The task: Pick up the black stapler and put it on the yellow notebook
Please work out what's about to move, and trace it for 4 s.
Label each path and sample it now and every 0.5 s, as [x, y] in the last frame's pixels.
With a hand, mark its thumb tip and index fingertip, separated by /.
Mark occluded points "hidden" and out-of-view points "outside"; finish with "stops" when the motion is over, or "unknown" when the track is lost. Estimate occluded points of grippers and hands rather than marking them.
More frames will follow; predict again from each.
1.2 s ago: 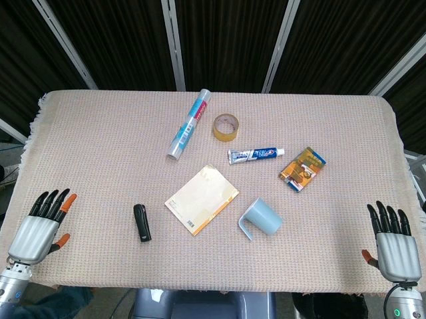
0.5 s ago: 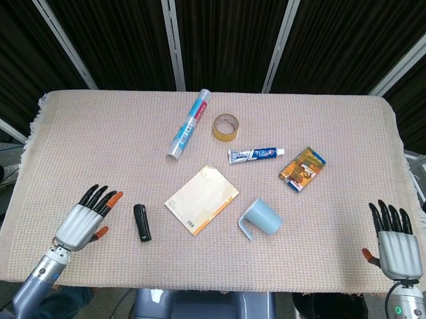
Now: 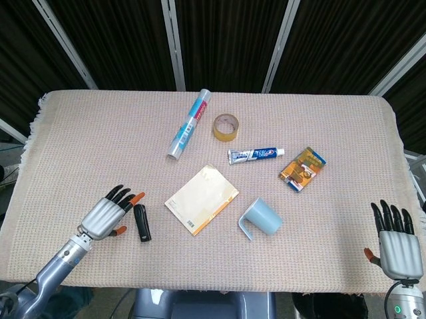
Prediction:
black stapler: [142, 223] [144, 223] [142, 223] [147, 219] [168, 209] [186, 203] [190, 199] stops
left robot hand: [126, 227]/[144, 193] [140, 232]/[160, 201] [144, 231]/[156, 209] [151, 225]/[157, 210] [171, 216]/[178, 202] [192, 209]/[201, 194] [198, 206]/[213, 185] [198, 211]/[217, 178] [96, 217]/[105, 177]
right robot hand: [365, 249]/[373, 203] [365, 249]/[374, 203] [366, 249]/[375, 203] [366, 250]/[375, 204] [368, 251]/[378, 205] [372, 251]/[384, 204] [375, 250]/[389, 203] [373, 250]/[384, 203] [370, 247]/[381, 201]

